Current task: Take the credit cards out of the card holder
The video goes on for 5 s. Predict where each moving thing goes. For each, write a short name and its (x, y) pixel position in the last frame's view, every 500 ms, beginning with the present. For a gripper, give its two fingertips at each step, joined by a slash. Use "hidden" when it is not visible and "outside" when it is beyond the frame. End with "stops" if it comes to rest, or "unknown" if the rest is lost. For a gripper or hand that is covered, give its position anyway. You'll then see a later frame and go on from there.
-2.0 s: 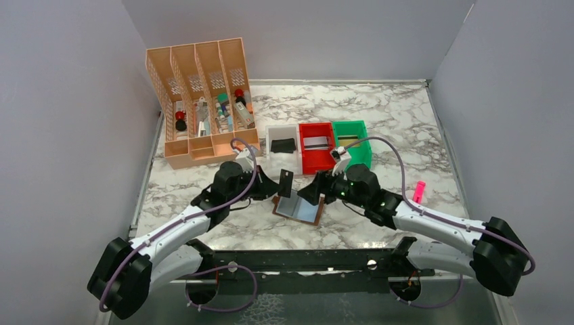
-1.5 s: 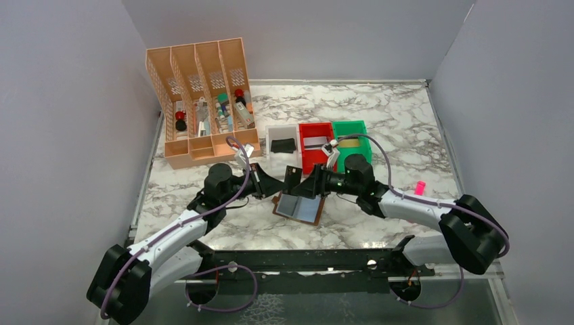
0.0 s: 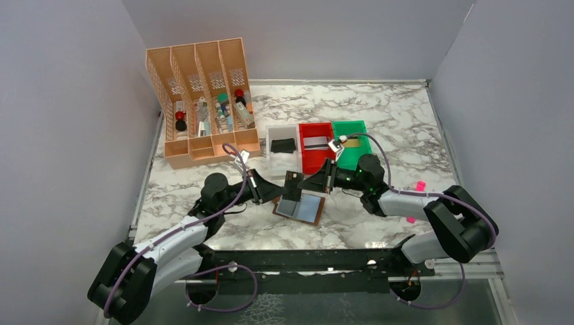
black credit card: (292, 186) (288, 172) (284, 158) (280, 144) hidden hidden hidden hidden (283, 145) stops
robot's left gripper: (286, 188)/(286, 188) (275, 188)/(287, 185) (245, 160)/(269, 160) (219, 166)/(246, 165) (207, 162)/(235, 158) (206, 162)/(234, 158) (205, 162)/(234, 158) (205, 162)/(233, 158) (207, 164)/(235, 160) (211, 166)/(239, 163) (212, 166)/(239, 164)
robot's right gripper: (299, 185)/(299, 185) (301, 181)/(301, 181) (305, 153)/(305, 153) (284, 144)/(284, 144) (286, 141)/(286, 141) (285, 142)/(285, 142) (284, 144)/(284, 143) (278, 148)/(281, 142) (292, 156)/(302, 151) (296, 203)/(304, 202) (292, 199)/(301, 197)

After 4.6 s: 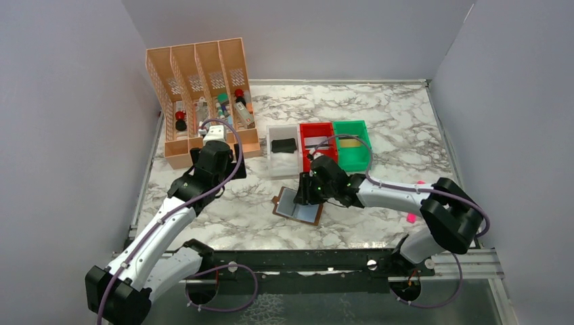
robot's left gripper: (212, 166)/(239, 163) (212, 166)/(239, 164) (211, 166)/(239, 163) (211, 166)/(238, 163) (220, 171)/(246, 167) (244, 189)/(265, 184) stops
robot's right gripper: (295, 200)/(303, 199) (293, 200)/(302, 199) (287, 202)/(298, 200) (287, 201)/(292, 200) (292, 203)/(292, 203) (286, 206)/(291, 204) (282, 204)/(296, 203) (288, 199)/(293, 199) (291, 199)/(291, 199) (289, 207)/(289, 207) (287, 206)/(287, 206)

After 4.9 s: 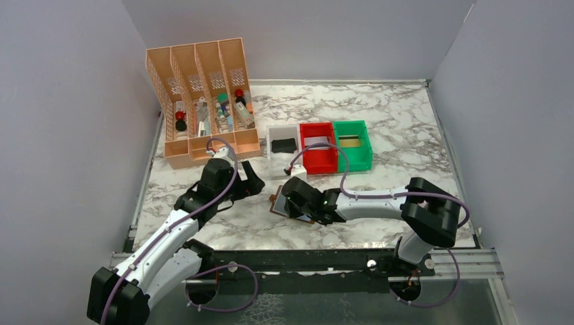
robot's left gripper: (243, 188)/(263, 182) (247, 188)/(267, 183) (257, 191)/(276, 188) (275, 196)/(288, 195) (283, 198)/(283, 198) (278, 205)/(278, 205) (275, 204)/(275, 204) (274, 207)/(274, 207) stops
robot's right gripper: (286, 206)/(286, 206) (299, 203)/(300, 202) (305, 196)/(306, 196) (304, 197)/(305, 196) (301, 195)/(304, 194) (295, 204)/(305, 203) (283, 208)/(295, 207) (285, 206)/(291, 205) (282, 207)/(289, 205) (278, 205)/(284, 203) (282, 203)/(282, 203)

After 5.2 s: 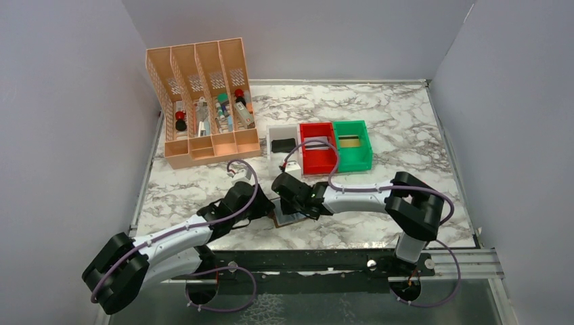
robot's left gripper: (266, 206)/(273, 205) (266, 202)/(277, 200) (274, 202)/(284, 200) (275, 203)/(285, 199) (278, 205)/(288, 201) (285, 206)/(291, 204) (297, 202)/(303, 200) (296, 203)/(303, 202) stops
robot's right gripper: (283, 206)/(283, 206) (285, 209)/(285, 209) (287, 207)/(287, 207) (287, 206)/(287, 206) (289, 205)/(289, 205) (290, 205)/(291, 205) (303, 198)/(309, 198) (313, 194)/(319, 194) (305, 202)/(310, 202) stops

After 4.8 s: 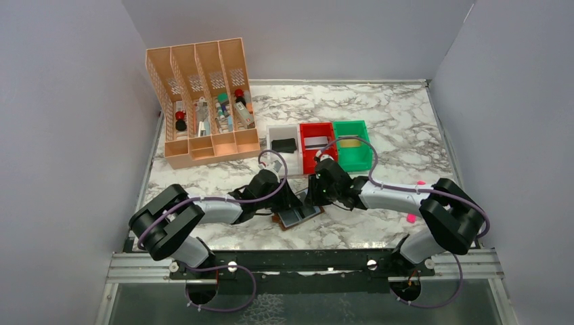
black credit card: (304, 206) (304, 205) (304, 205) (303, 205) (303, 206) (303, 206) (302, 205) (298, 203) (295, 202) (292, 202) (286, 197)
robot's left gripper: (296, 205)/(302, 203) (298, 205)/(299, 204) (298, 206)/(298, 206) (297, 205)/(297, 205) (297, 207)/(299, 206) (297, 206)/(299, 205) (297, 205)/(297, 205) (294, 200)/(294, 200) (294, 201)/(296, 200) (296, 201)/(296, 201) (285, 196)/(285, 196)
robot's right gripper: (307, 200)/(313, 199) (307, 200)/(313, 200) (308, 200)/(314, 200) (308, 201)/(315, 200) (305, 202)/(310, 202) (306, 202)/(310, 203) (306, 202)/(311, 202) (306, 204)/(311, 205) (302, 208)/(307, 208) stops

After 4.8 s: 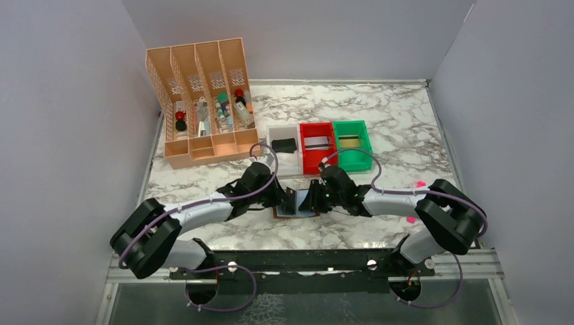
black credit card: (290, 200) (280, 190) (280, 190) (284, 190) (287, 187) (287, 189) (290, 189) (306, 190) (314, 195) (309, 181) (297, 158)
robot's left gripper: (289, 198)/(289, 198) (277, 188)/(277, 188) (277, 190)/(277, 190) (278, 181)/(278, 181) (285, 184)/(285, 184) (285, 187)/(285, 187) (280, 188)/(287, 187) (261, 181)/(279, 180) (247, 184)/(269, 182) (241, 184)/(264, 181) (234, 184)/(258, 178)
robot's right gripper: (301, 208)/(305, 208) (298, 197)/(306, 197) (291, 194)/(307, 191) (289, 188)/(297, 186) (289, 192)/(290, 191) (291, 191)/(292, 191) (293, 193)/(293, 193) (310, 194)/(310, 194) (319, 199)/(319, 199) (316, 189)/(316, 189) (295, 148)/(295, 148)

